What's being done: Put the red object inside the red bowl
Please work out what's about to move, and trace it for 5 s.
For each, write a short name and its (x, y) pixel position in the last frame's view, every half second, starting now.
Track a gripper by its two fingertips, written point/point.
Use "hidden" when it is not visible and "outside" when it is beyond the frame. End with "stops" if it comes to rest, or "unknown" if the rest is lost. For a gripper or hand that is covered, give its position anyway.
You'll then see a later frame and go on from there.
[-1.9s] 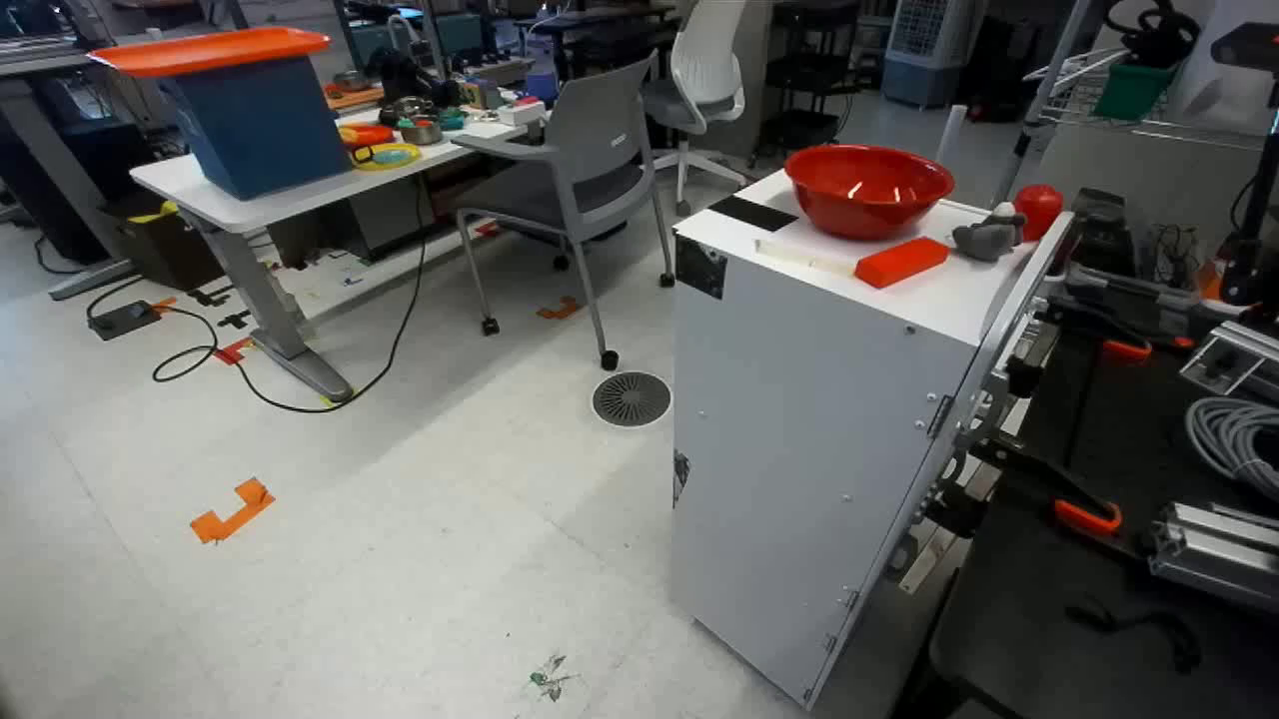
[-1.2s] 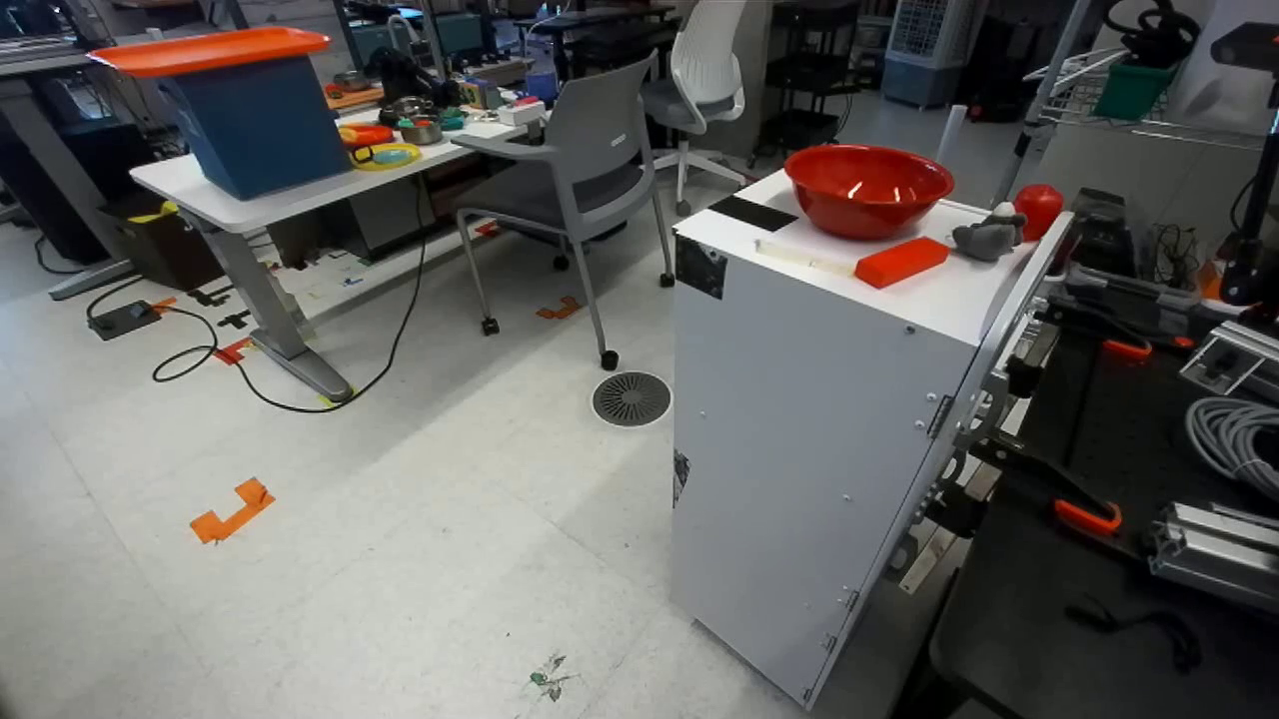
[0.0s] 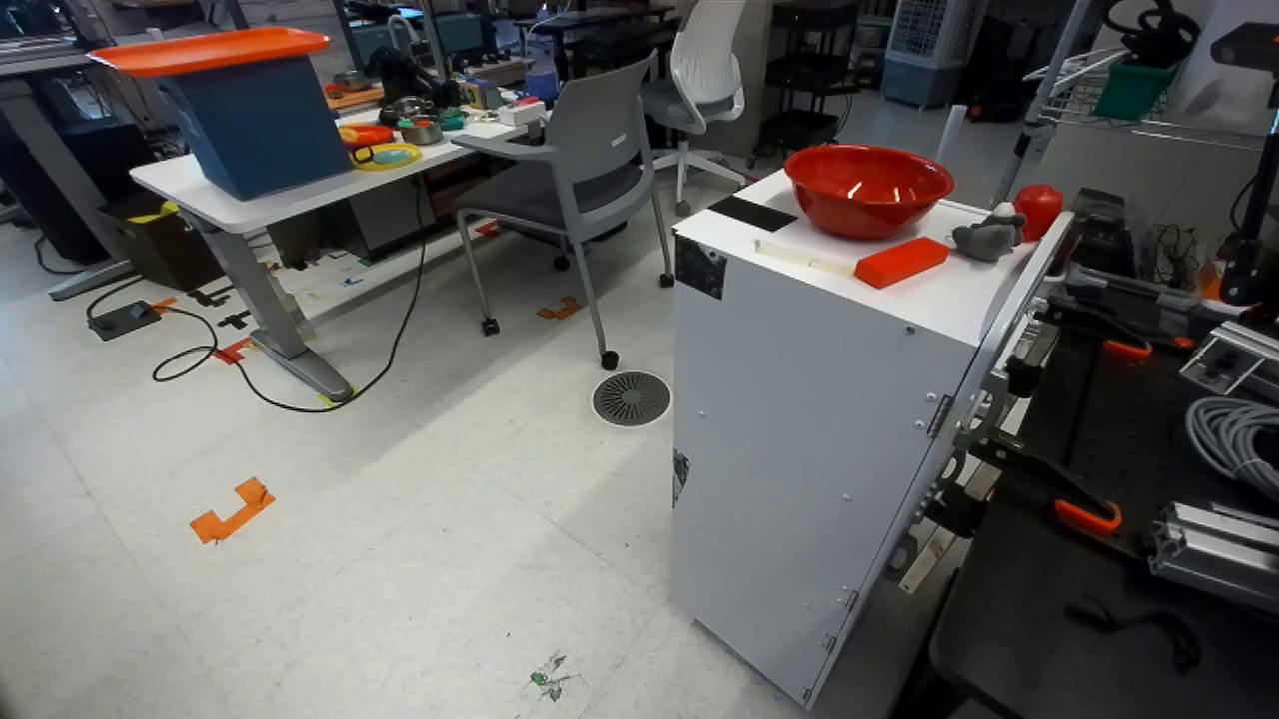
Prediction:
black two-finger gripper: outside outside outside outside outside outside outside (1061, 48)/(1132, 31) (1063, 55)/(1125, 41) (1107, 74)/(1182, 64) (1135, 79)/(1226, 69)

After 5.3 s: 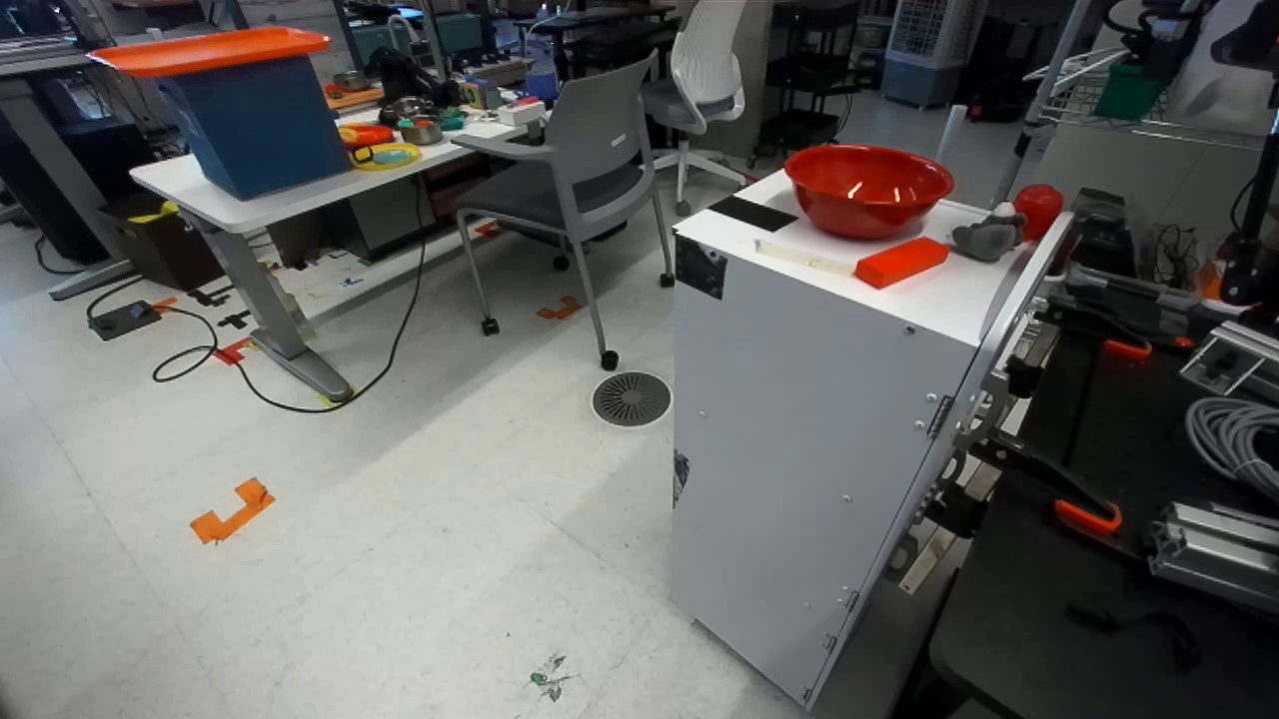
black two-finger gripper: (1153, 82)/(1255, 72) (1151, 86)/(1252, 73) (1115, 112)/(1211, 90) (1091, 136)/(1191, 110) (1069, 144)/(1173, 114) (1040, 130)/(1144, 104) (1026, 131)/(1127, 113) (1012, 131)/(1110, 121) (1002, 134)/(1097, 128) (998, 151)/(1091, 143) (994, 175)/(1084, 164)

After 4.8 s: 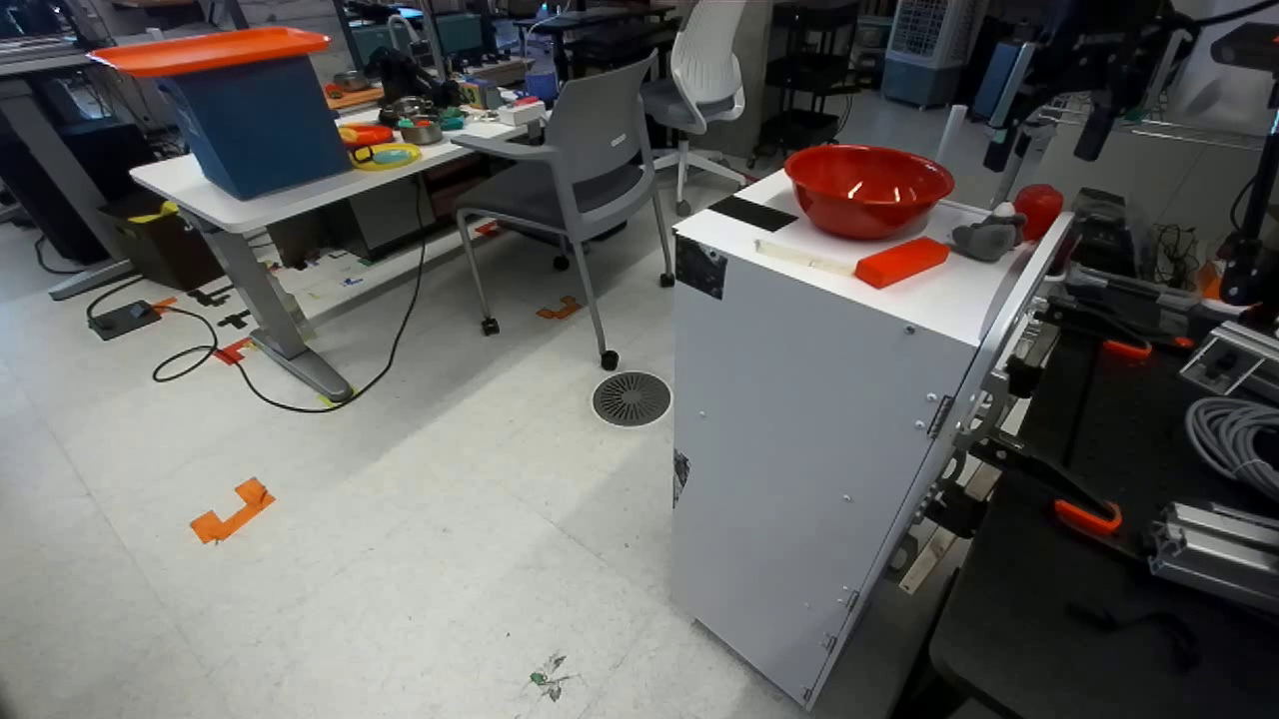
red plush toy: (1035, 212) (1035, 212) (1035, 212) (1035, 212) (1037, 212) (1035, 208) (1026, 185) (1023, 159) (1024, 143) (1021, 126) (1014, 111)
black two-finger gripper: (993, 168)/(1085, 158) (995, 185)/(1082, 173) (993, 201)/(1076, 187) (995, 208)/(1070, 196) (1011, 210)/(1055, 198) (1010, 208)/(1049, 194) (1002, 187)/(1046, 168) (1001, 161)/(1042, 141) (1002, 146)/(1042, 125) (1000, 130)/(1039, 109) (992, 116)/(1031, 93)

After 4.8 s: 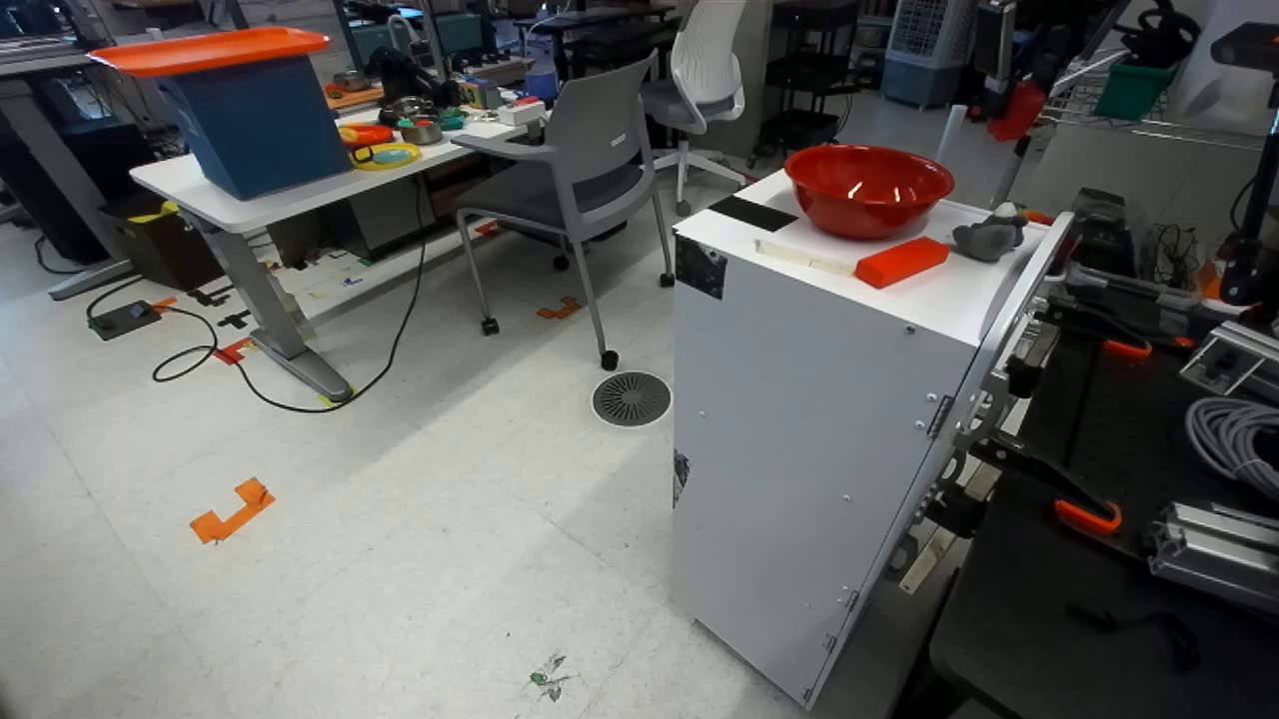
red plush toy: (1015, 112) (1011, 110) (969, 54) (924, 22) (937, 45) (953, 66) (972, 79) (972, 94) (944, 125) (909, 165) (881, 200)
black two-finger gripper: (995, 116)/(1033, 94) (988, 116)/(1028, 92) (947, 60)/(985, 32) (904, 22)/(942, 1) (917, 45)/(955, 23) (932, 67)/(971, 44) (949, 82)/(990, 59) (955, 81)/(1000, 59) (944, 68)/(1004, 45) (935, 58)/(1007, 34) (938, 58)/(1009, 35)

